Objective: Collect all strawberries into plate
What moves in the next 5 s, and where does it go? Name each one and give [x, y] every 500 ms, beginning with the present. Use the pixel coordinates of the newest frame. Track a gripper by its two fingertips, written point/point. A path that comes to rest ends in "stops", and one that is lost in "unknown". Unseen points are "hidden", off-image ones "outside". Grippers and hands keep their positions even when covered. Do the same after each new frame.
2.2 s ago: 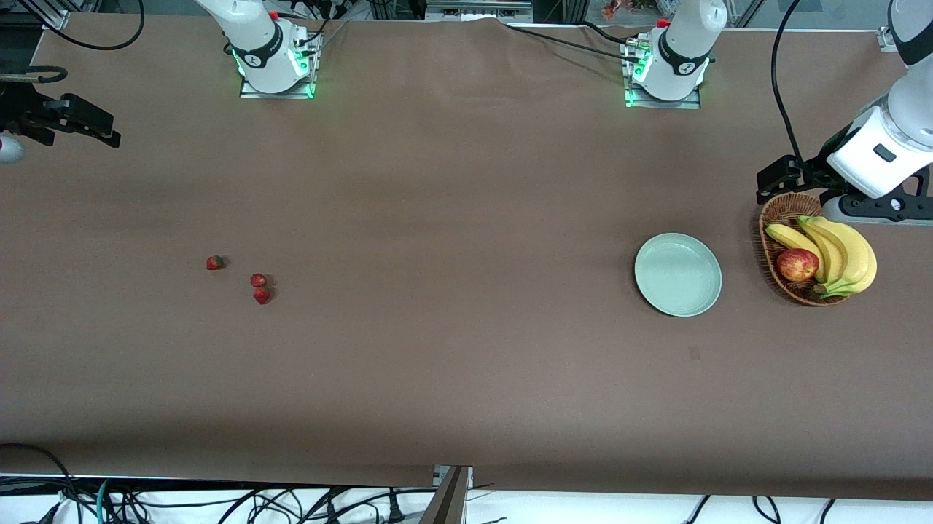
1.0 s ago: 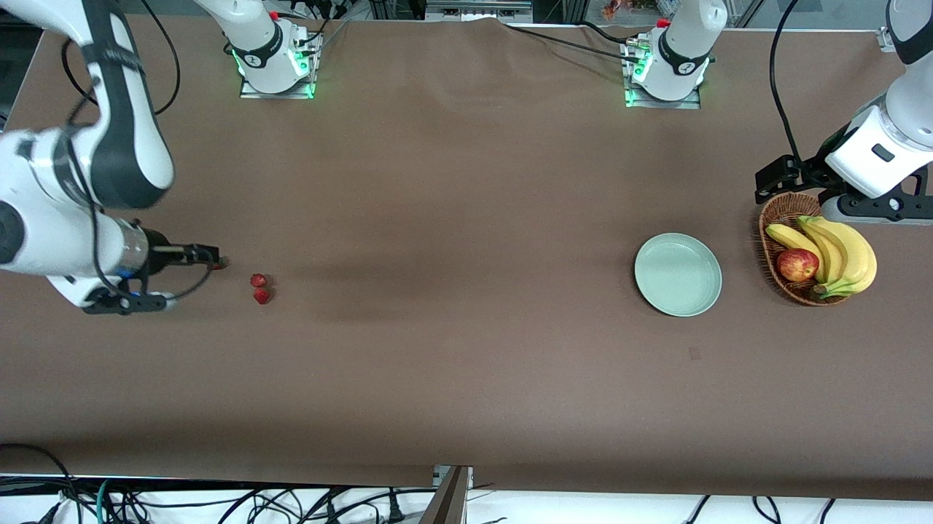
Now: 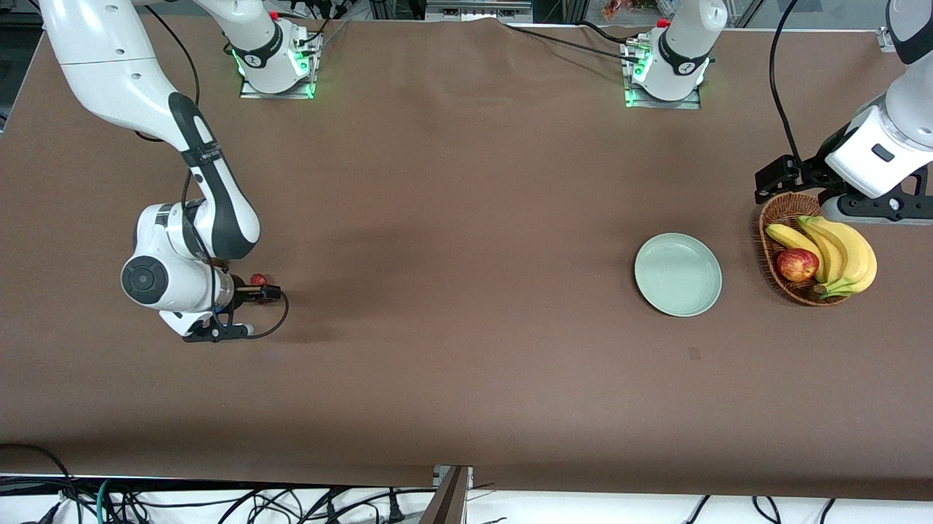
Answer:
red strawberry: [262, 295] [262, 295] hidden hidden hidden hidden hidden [526, 247] hidden hidden hidden
robot's left gripper: [758, 198]/[816, 200] [758, 198]/[816, 200] [758, 198]/[816, 200] [758, 198]/[817, 200] [758, 198]/[817, 200] [758, 198]/[817, 200] [753, 196]/[811, 198] [636, 218]/[683, 222] [498, 240]/[537, 235] [506, 246]/[543, 242] [510, 247]/[538, 245]
robot's right gripper: [235, 300]/[273, 297] [250, 296]/[271, 294] [267, 307]/[281, 305] [385, 284]/[399, 285] [495, 256]/[508, 257] [514, 246]/[537, 247] [428, 273]/[470, 278] [343, 300]/[386, 300] [264, 298]/[303, 298] [239, 275]/[276, 272] [244, 281]/[276, 276]

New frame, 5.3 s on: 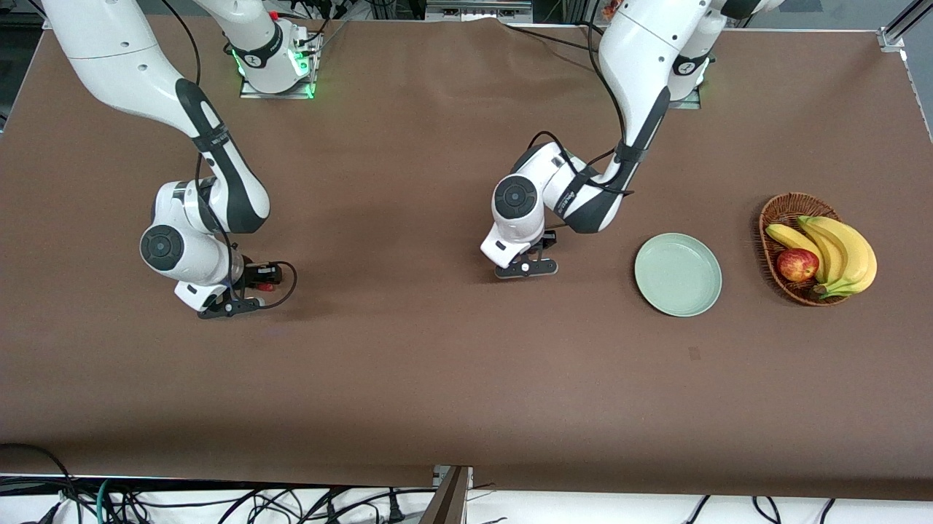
red strawberry: [265, 284] [289, 289] [396, 276] [490, 268] [509, 271] [511, 271] [512, 271] hidden hidden hidden hidden
robot's left gripper: [519, 249]/[533, 248] [570, 252]/[584, 254] [635, 266]/[648, 274] [658, 268]/[669, 277] [640, 258]/[668, 283] [569, 241]/[607, 252] [503, 262]/[541, 261] [497, 268]/[533, 267] [499, 264]/[520, 264] [506, 267]/[519, 267] [546, 263]/[558, 263]
robot's right gripper: [252, 285]/[275, 281] [273, 290]/[286, 288] [388, 274]/[400, 275] [496, 262]/[508, 264] [484, 276]/[510, 282] [337, 287]/[377, 292] [217, 266]/[257, 263] [189, 250]/[228, 248] [184, 255]/[221, 252] [202, 257]/[216, 256] [257, 271]/[257, 271]

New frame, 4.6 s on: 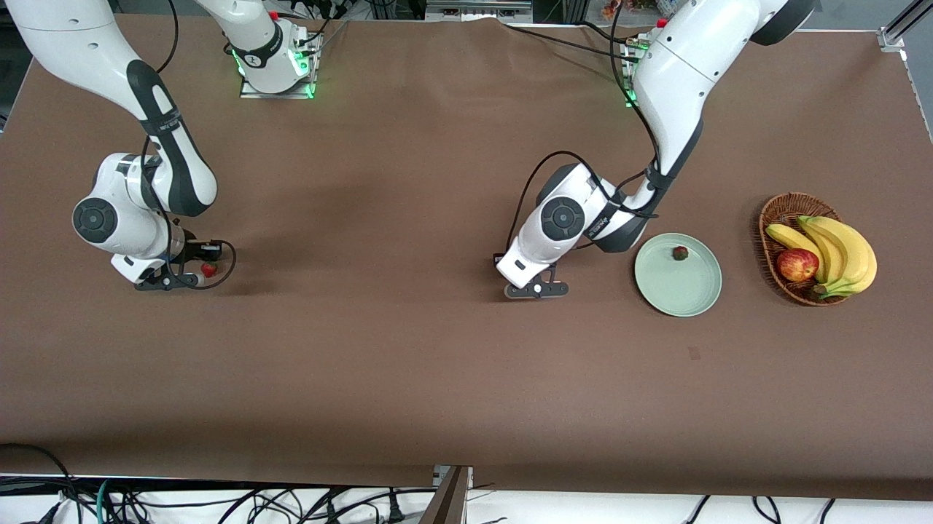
red strawberry: [208, 269] hidden [213, 288] hidden hidden [213, 288] hidden hidden hidden hidden hidden
robot's left gripper: [509, 269]/[521, 268] [562, 260]/[575, 261] [622, 261]/[635, 266] [648, 271]/[659, 279] [652, 267]/[673, 284] [642, 261]/[674, 284] [609, 255]/[645, 272] [609, 255]/[645, 272] [601, 255]/[638, 269] [582, 250]/[621, 260] [580, 250]/[619, 259]
robot's right gripper: [206, 258]/[214, 258] [286, 271]/[286, 271] [345, 272]/[347, 273] [233, 277]/[255, 275] [190, 279]/[229, 272] [188, 284]/[226, 277] [191, 289]/[225, 282] [203, 288]/[217, 285] [294, 294]/[307, 293] [454, 265]/[467, 269] [495, 268]/[508, 272]

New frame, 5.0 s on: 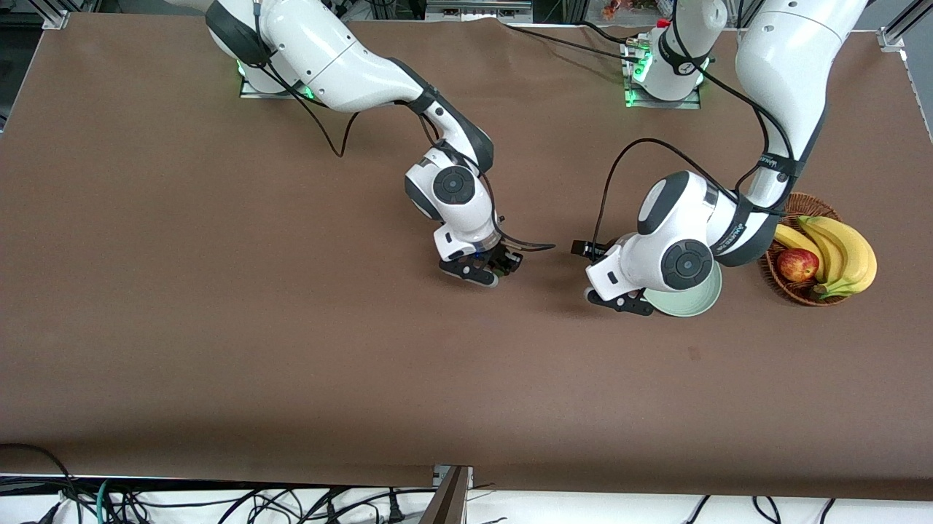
robot's left gripper: [580, 250]/[619, 259] [578, 250]/[617, 259] [531, 260]/[569, 264] [484, 265]/[521, 266] [482, 265]/[520, 266] [490, 272]/[509, 272] [521, 270]/[535, 270] [596, 264]/[609, 268] [649, 271]/[663, 281] [638, 260]/[669, 284] [668, 242]/[712, 264]
robot's right gripper: [495, 267]/[508, 271] [457, 278]/[493, 292] [328, 290]/[371, 301] [200, 281]/[246, 283] [104, 230]/[157, 227] [59, 163]/[119, 161] [46, 161]/[109, 158] [58, 156]/[118, 155] stops

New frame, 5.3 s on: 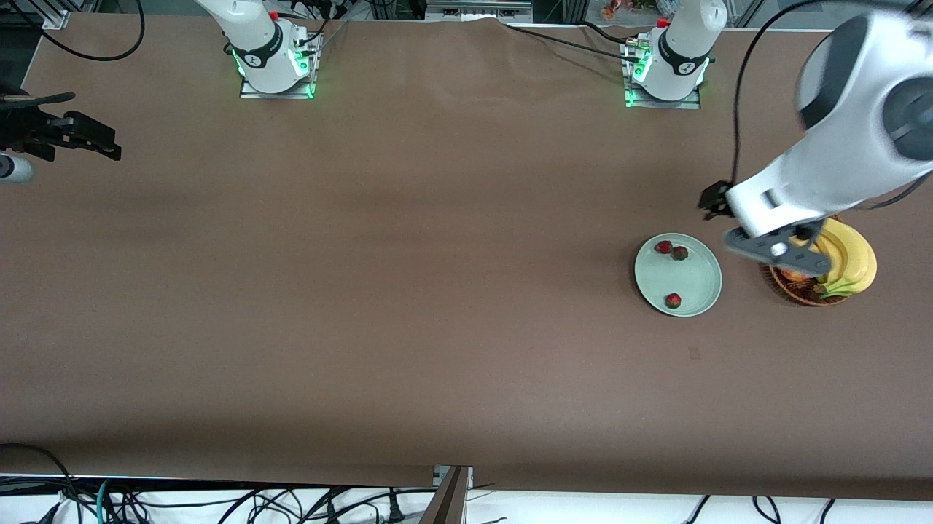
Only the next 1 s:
robot's left gripper: [711, 215]/[767, 232] [778, 202]/[840, 210] [762, 188]/[822, 196]

